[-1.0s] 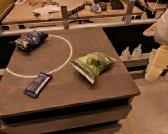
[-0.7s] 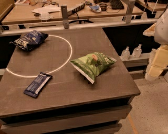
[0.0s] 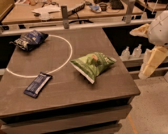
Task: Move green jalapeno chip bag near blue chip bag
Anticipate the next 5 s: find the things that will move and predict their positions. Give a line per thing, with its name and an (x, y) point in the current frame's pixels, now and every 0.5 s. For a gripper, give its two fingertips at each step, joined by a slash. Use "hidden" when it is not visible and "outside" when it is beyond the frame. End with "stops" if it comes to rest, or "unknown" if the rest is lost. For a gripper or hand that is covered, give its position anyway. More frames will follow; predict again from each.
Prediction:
green jalapeno chip bag: (93, 65) (93, 65) (93, 65) (93, 65) (93, 66) (91, 67) (84, 60) (74, 50) (66, 37) (59, 39) (56, 39)
robot gripper: (130, 33)/(141, 77) (120, 35)/(131, 77) (111, 38)/(118, 77) (104, 40)/(111, 78) (98, 47)/(103, 74) (93, 54)/(96, 70) (87, 49)/(88, 62) (80, 40)/(78, 50) (71, 28)/(69, 37) (63, 30)/(61, 38) (62, 31)/(59, 40)

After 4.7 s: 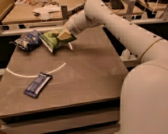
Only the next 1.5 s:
robot gripper: (61, 30)/(58, 38) (63, 31)/(60, 41) (66, 32)/(61, 44) (67, 32)/(62, 46)

